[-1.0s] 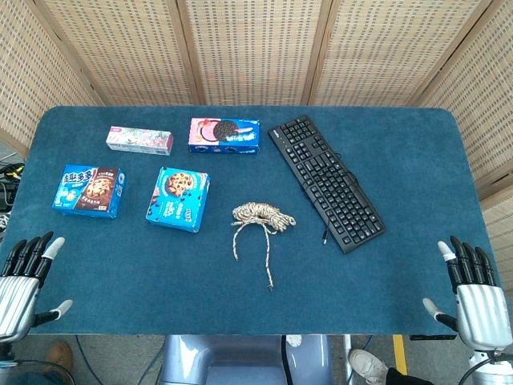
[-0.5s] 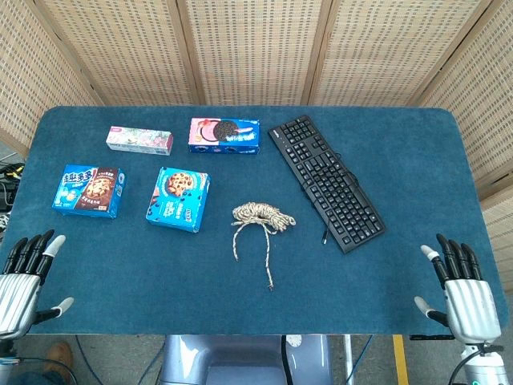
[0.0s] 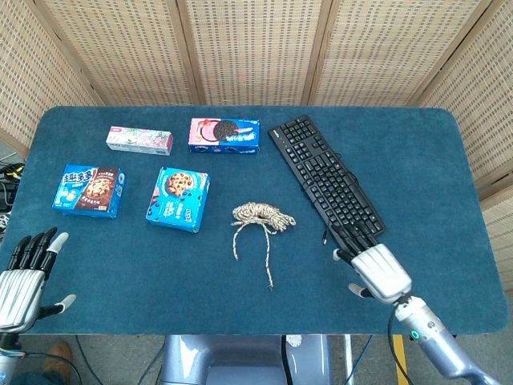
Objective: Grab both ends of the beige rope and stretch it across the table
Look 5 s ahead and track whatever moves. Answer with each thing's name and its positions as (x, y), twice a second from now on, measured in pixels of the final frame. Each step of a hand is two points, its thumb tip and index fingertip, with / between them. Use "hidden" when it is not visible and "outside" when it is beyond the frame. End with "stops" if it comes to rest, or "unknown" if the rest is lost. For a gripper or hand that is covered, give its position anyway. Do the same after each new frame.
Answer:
left robot hand: (75, 296)/(67, 233) (80, 295)/(75, 233) (82, 296)/(78, 234) (80, 296)/(75, 234) (79, 295)/(73, 233) (79, 295)/(74, 233) (81, 295)/(77, 234) (101, 286)/(106, 230) (149, 264)/(173, 220) (206, 253)/(220, 233) (238, 256)/(244, 243)
right robot hand: (350, 286)/(335, 254) (295, 282)/(281, 262) (282, 292)/(270, 281) (274, 292)/(263, 279) (272, 290)/(262, 278) (272, 287)/(263, 277) (273, 282)/(265, 274) (281, 272)/(275, 265) (299, 255)/(294, 249) (305, 248)/(300, 242) (306, 245)/(301, 238)

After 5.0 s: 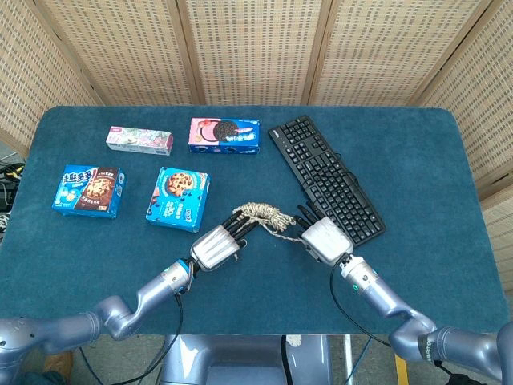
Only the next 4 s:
left robot hand: (238, 256)/(244, 243) (243, 253)/(248, 248) (248, 253)/(251, 251) (248, 252)/(251, 251) (246, 251)/(249, 249) (216, 224)/(218, 220) (157, 216)/(161, 210) (146, 221)/(149, 213) (130, 235)/(135, 194)
right robot hand: (306, 245)/(301, 238) (307, 245)/(301, 237) (308, 245)/(302, 237) (309, 244)/(304, 237) (311, 243)/(305, 236) (333, 228)/(331, 221) (385, 227)/(381, 218) (391, 230)/(389, 221) (395, 243)/(391, 202)

